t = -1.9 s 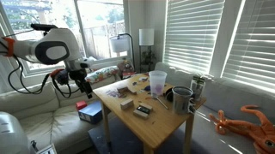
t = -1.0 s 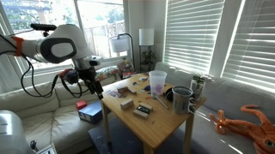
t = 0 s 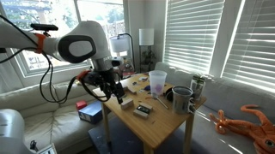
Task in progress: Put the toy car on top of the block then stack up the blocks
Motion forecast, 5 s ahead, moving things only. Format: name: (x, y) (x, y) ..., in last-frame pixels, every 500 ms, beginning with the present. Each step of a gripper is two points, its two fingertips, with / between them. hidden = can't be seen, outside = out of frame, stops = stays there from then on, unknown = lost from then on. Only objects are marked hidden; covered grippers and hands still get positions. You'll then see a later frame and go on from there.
gripper: (121, 103)/(110, 99) (138, 108)/(123, 104) (146, 110)/(131, 106) (149, 111)/(134, 106) (151, 112)/(136, 107) (150, 114)/(137, 110) (151, 114)/(139, 110) (152, 112)/(139, 107) (148, 114)/(136, 109) stops

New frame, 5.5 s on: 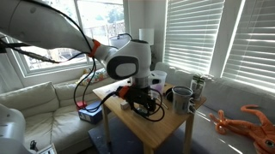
dark green toy car: (141, 111) (141, 111) (141, 111) (142, 108) (144, 104) (145, 99) (146, 99) (147, 101) stops
flat wooden block: (140, 114) (140, 114) (140, 114) (142, 112) (144, 107) (144, 102) (145, 103) (146, 104) stops
gripper: (148, 116)/(133, 110) (148, 117)/(133, 111) (148, 118)/(135, 112) (149, 117)/(136, 112) (151, 112)/(139, 108) (151, 105)/(139, 100) (152, 105)/(141, 100) (152, 106)/(141, 102) stops

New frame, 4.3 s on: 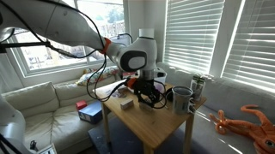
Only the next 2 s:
gripper: (152, 107)/(141, 102) (152, 108)/(141, 103) (153, 107)/(140, 102) (154, 105)/(140, 100) (149, 92)/(135, 87)

